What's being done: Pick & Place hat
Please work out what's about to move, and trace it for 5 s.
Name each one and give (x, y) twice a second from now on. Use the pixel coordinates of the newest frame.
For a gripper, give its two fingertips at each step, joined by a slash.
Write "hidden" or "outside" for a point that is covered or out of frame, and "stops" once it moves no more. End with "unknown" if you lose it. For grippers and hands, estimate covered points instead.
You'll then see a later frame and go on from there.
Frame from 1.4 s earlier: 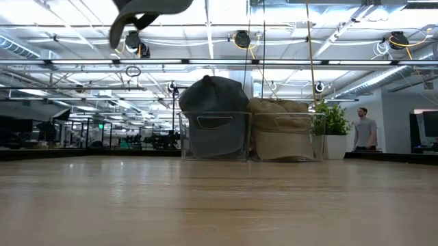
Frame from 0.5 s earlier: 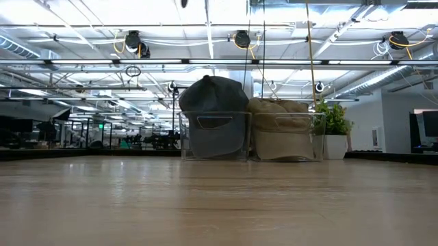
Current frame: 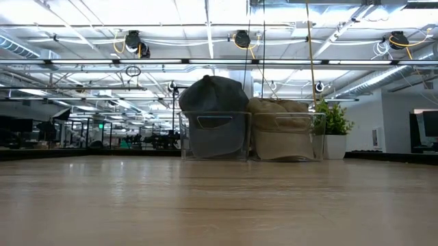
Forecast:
dark gray baseball cap: hidden hidden hidden hidden hidden hidden hidden hidden hidden (217, 5) (210, 16)

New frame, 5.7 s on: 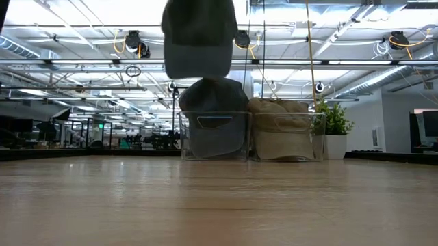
dark gray baseball cap: (199, 32) (210, 63) (216, 86) (215, 104) (214, 113) (214, 113) (214, 113) (214, 114) (214, 118) stops
robot's left gripper: outside (217, 28)/(217, 28) (221, 53)/(221, 53) (214, 68)/(214, 68) (208, 66)/(210, 63) (211, 36)/(209, 20) (209, 59)/(208, 53) (213, 85)/(213, 84) (211, 93)/(211, 93) (213, 105)/(213, 105) (210, 42)/(210, 42)

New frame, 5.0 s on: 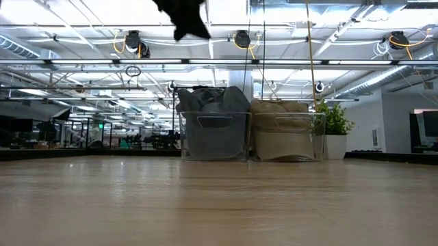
robot's left gripper: (210, 42)/(210, 42) outside outside outside outside (112, 20)/(110, 13) (105, 32)/(100, 21) (108, 49)/(103, 39) (114, 59)/(109, 50) (115, 72)/(111, 64) (115, 70)/(112, 62)
robot's right gripper: outside outside outside outside outside/(329, 4) (333, 15)/(330, 25) (336, 18)/(332, 29) (331, 38)/(329, 46) (328, 54)/(328, 62) (333, 91)/(333, 97) (333, 92)/(333, 98)

